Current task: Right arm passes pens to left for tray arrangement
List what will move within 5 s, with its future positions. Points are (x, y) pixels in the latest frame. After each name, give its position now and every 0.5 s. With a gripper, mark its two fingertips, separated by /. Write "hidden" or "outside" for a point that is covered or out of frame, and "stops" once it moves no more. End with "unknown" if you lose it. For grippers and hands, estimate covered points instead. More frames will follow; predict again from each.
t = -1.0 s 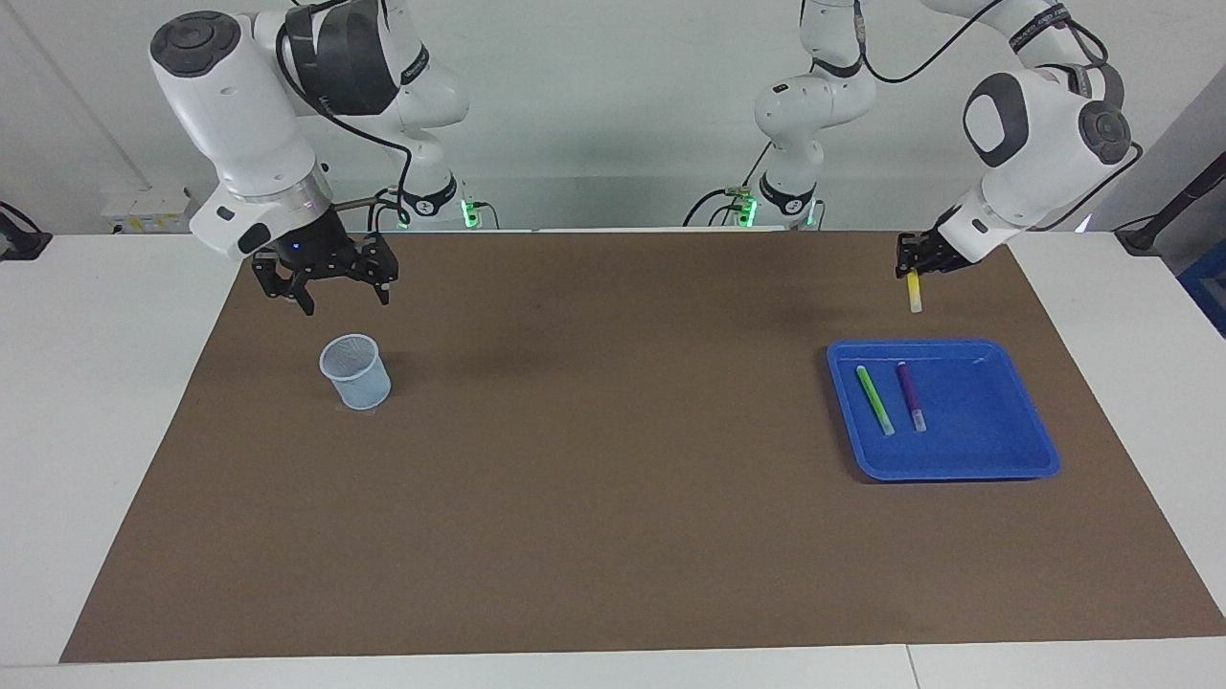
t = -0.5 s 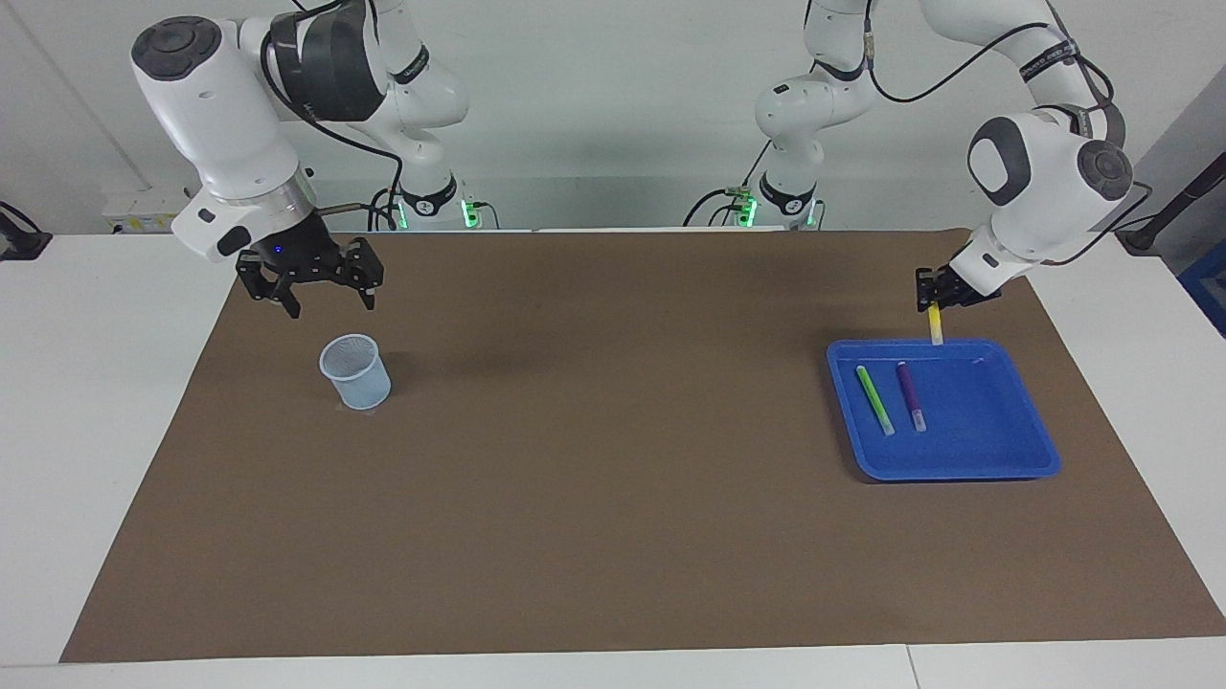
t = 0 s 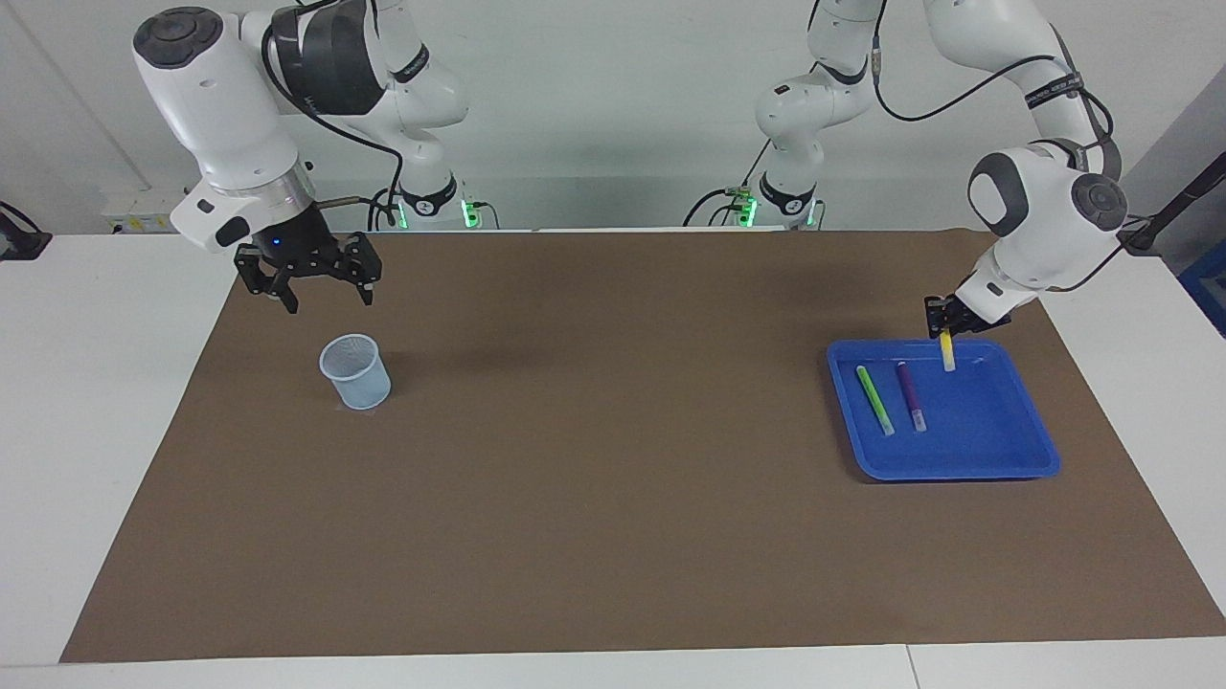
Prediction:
yellow pen: (946, 344) (951, 369) (954, 386) (949, 394) stops
robot's left gripper: (934, 335)/(944, 336) (939, 366)/(949, 367) (944, 390)/(954, 391) (936, 393)/(966, 394) (938, 385)/(989, 389) (938, 364)/(993, 364) (917, 341)/(974, 338) (911, 309)/(970, 304) (914, 291)/(974, 286) (917, 281)/(978, 274) (926, 266)/(988, 259)
robot's right gripper: (298, 308)/(367, 301) (286, 309)/(356, 303) (284, 309)/(353, 304) (276, 301)/(347, 295) stops

